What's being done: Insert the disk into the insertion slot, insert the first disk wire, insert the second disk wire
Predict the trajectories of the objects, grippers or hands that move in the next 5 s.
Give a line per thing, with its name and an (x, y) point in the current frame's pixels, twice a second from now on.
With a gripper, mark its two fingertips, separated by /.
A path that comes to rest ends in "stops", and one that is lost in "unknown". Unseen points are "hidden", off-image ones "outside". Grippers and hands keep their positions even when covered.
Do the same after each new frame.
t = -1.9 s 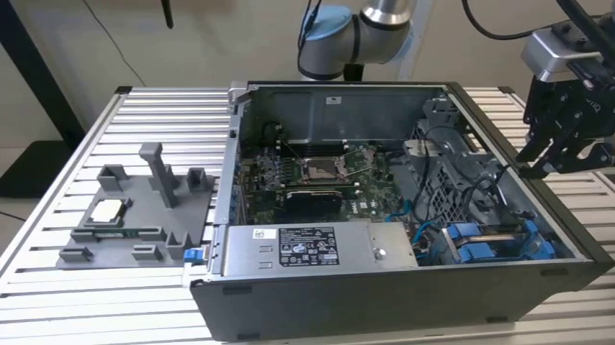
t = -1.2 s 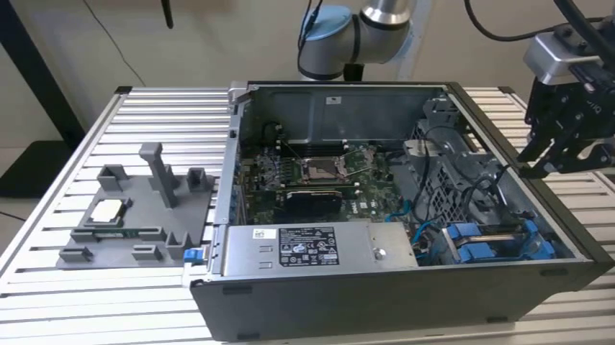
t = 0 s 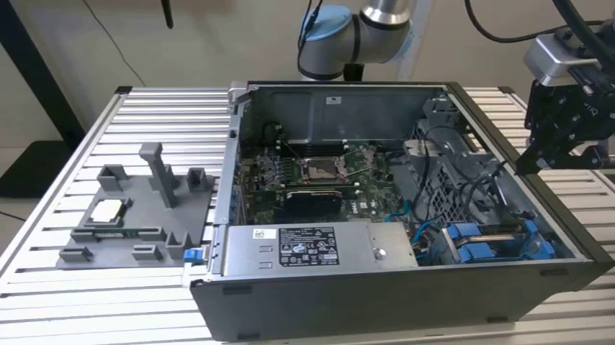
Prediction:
black disk wire: (479, 185) (478, 184) (476, 182) (469, 179) (463, 179) (458, 180) (458, 186) (461, 188) (468, 191) stops
gripper: (525, 165)/(528, 170) (525, 166)/(527, 170) (517, 165)/(520, 169) (504, 164)/(506, 168) (491, 165)/(493, 169) (486, 171)/(488, 175) (486, 176)/(488, 180) (487, 181)/(489, 185) (495, 186)/(498, 190) (497, 190)/(500, 194) (496, 192)/(498, 196)

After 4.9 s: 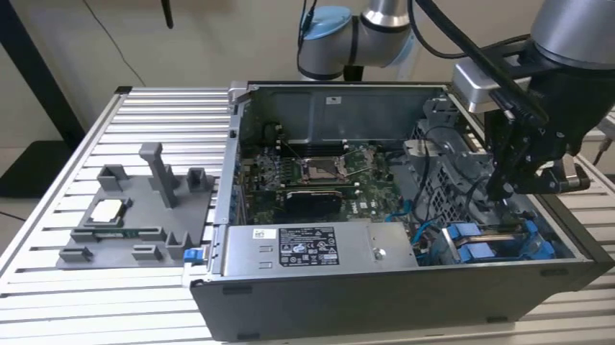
gripper: (496, 191)/(499, 195) (496, 193)/(499, 197) (500, 197)/(503, 201) (499, 200)/(502, 204) (498, 201)/(501, 205) (497, 203)/(500, 207) (496, 209)/(499, 213) (496, 215)/(499, 219) stops

